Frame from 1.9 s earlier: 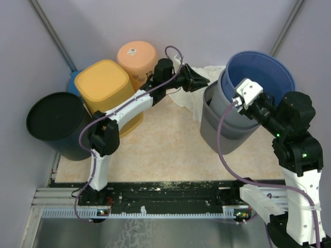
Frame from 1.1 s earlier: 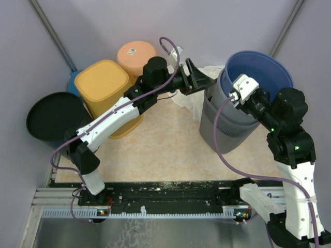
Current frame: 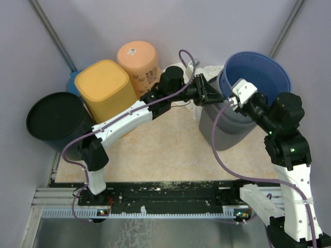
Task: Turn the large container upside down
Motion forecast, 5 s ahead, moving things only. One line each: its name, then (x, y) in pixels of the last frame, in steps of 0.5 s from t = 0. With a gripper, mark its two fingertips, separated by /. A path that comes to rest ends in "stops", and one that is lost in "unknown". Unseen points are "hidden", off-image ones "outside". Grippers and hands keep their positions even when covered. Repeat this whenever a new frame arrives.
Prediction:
large blue bucket: (248, 94) (246, 94) (243, 95) (246, 87) (253, 75) (263, 64) (272, 56) (276, 53) (279, 52) (282, 54) (291, 56)
round light grey bin: (239, 103) (237, 103) (235, 103) (233, 104) (232, 104) (232, 104) (232, 104) (232, 104) (232, 104) (239, 95) (250, 82)
dark grey mesh basket: (230, 112) (230, 112) (230, 113) (230, 112) (231, 112) (232, 112) (233, 112) (233, 112) (233, 112) (239, 102) (248, 87)
white cloth: (195, 87) (195, 87) (195, 87) (195, 86) (194, 86) (194, 86) (194, 86) (194, 86) (194, 86) (195, 85) (198, 80)
robot's left gripper: (224, 99)/(225, 98) (224, 98)/(224, 98) (213, 99)/(213, 99) (204, 91)/(204, 91) (207, 88)/(207, 88) (208, 87)/(208, 87) (205, 83)/(208, 81) (194, 88)/(200, 87) (204, 139)/(209, 145) (227, 141)/(233, 149) (233, 104)/(241, 110)
robot's right gripper: (232, 89)/(233, 88) (231, 90)/(232, 89) (227, 97)/(227, 96) (230, 92)/(230, 91) (238, 78)/(239, 77) (254, 67)/(255, 66) (267, 61)/(268, 60) (277, 59)/(279, 58) (285, 57)/(287, 57) (293, 59)/(295, 58) (311, 61)/(313, 61)

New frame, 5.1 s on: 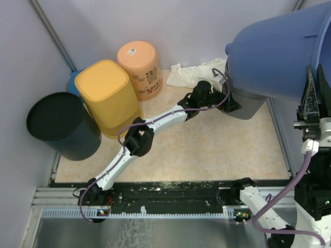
large blue bucket: (293, 57) (278, 75) (245, 103) (212, 131) (184, 128) (184, 141) (185, 145) (185, 148) (184, 147) (180, 139) (172, 133)
robot's left gripper: (232, 102)/(241, 107) (211, 105)/(221, 111) (177, 119)/(190, 126) (165, 94)/(181, 101) (162, 91)/(179, 98) (164, 102)/(180, 105) (151, 120)/(166, 121) (145, 143)/(159, 141) (146, 149)/(156, 144) (149, 137)/(157, 132) (156, 103)/(160, 103)
robot's right gripper: (315, 62)/(317, 62) (312, 80)/(314, 80) (293, 95)/(294, 95) (224, 112)/(225, 112) (208, 106)/(208, 106) (208, 117)/(210, 121) (208, 125)/(215, 127) (211, 132)/(212, 132) (209, 130)/(210, 130) (209, 126)/(210, 126) (200, 125)/(201, 125)

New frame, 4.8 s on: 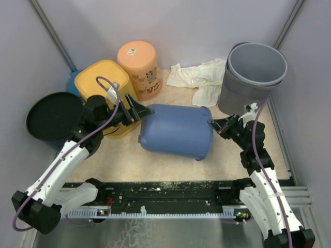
large blue bucket: (176, 131) (169, 134) (175, 131) (179, 129) (179, 137) (179, 145) (186, 151) (186, 148) (174, 148) (164, 149) (158, 150)
robot's left gripper: (147, 117)/(155, 112) (164, 104)/(167, 103) (161, 102)/(166, 102) (161, 102)/(166, 102) (153, 102)/(164, 100) (161, 109)/(168, 108) (163, 109)/(168, 108) (154, 98)/(163, 101) (147, 96)/(158, 103) (147, 95)/(158, 101) (151, 91)/(162, 96)
robot's right gripper: (208, 122)/(209, 122) (200, 126)/(200, 126) (209, 129)/(209, 129) (213, 132)/(213, 132) (211, 138)/(211, 139) (209, 143)/(209, 144) (207, 139)/(212, 149) (223, 131)/(236, 140) (202, 144)/(210, 154) (185, 135)/(193, 143) (187, 152)/(196, 151)

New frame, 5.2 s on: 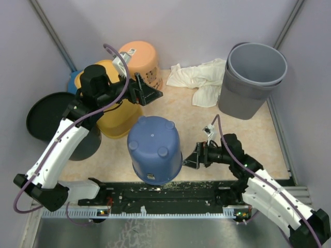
large blue bucket: (155, 150) (144, 145) (131, 141) (123, 145) stops
round light grey bin: (253, 75) (253, 75) (253, 75) (253, 75) (253, 75) (253, 75) (254, 75) (254, 75) (256, 75) (262, 70) (283, 41)
robot's left gripper: (151, 89)/(162, 93) (150, 88)/(162, 91) (152, 83)/(164, 85) (156, 85)/(169, 86) (183, 96)/(199, 100) (186, 117)/(201, 122) (187, 104)/(202, 110) (188, 100)/(202, 106) (190, 101)/(203, 108) (191, 103)/(205, 110) (191, 104)/(205, 110)
robot's right gripper: (182, 162)/(191, 159) (153, 150)/(162, 147) (159, 140)/(169, 138) (173, 124)/(188, 125) (242, 91)/(263, 100) (236, 57)/(252, 57) (227, 67)/(237, 66) (230, 67)/(238, 66) (232, 68)/(234, 68) (238, 60)/(239, 60) (268, 26)/(270, 26)

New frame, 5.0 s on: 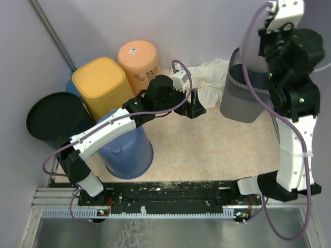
round light grey bin: (283, 41) (264, 49) (219, 110) (202, 136) (198, 138) (195, 138) (188, 129) (181, 119) (174, 111) (173, 118) (174, 119)
robot's left gripper: (191, 104)/(205, 110) (178, 87)/(192, 90) (157, 73)/(171, 77) (172, 94)/(186, 98) (162, 106)/(177, 109) (162, 116)/(175, 118) (170, 117)/(180, 116) (169, 95)/(179, 93) (174, 76)/(181, 76) (191, 100)/(196, 101) (186, 98)/(194, 101)
robot's right gripper: (268, 27)/(269, 26) (275, 47)/(276, 47) (227, 113)/(228, 113) (227, 130)/(227, 130) (223, 129)/(223, 129) (223, 130)/(225, 133) (225, 131)/(225, 132) (219, 122)/(219, 123) (201, 124)/(201, 125) (195, 130)/(198, 137) (202, 134)/(209, 139)

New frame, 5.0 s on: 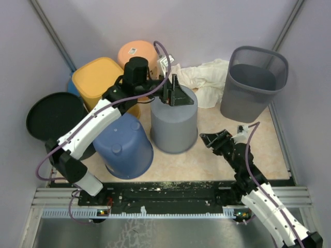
round light grey bin: (174, 119) (162, 104) (161, 101) stops
dark grey mesh basket: (253, 84) (253, 84) (253, 84) (253, 84) (254, 85) (258, 108) (256, 114) stops
robot's left gripper: (185, 98)/(193, 101) (165, 98)/(176, 106) (170, 101)/(182, 110) (190, 120)/(200, 131) (187, 124)/(197, 135) (193, 124)/(203, 134) (195, 123)/(204, 133) (193, 122)/(203, 131) (189, 126)/(200, 134) stops
robot's right gripper: (201, 134)/(208, 139) (178, 113)/(187, 117) (208, 84)/(226, 85) (230, 68)/(253, 67) (229, 78)/(230, 78) (236, 102)/(236, 102) (231, 119)/(241, 118) (224, 91)/(244, 95) (225, 93)/(235, 95) (229, 97)/(231, 97) (224, 107)/(234, 107)

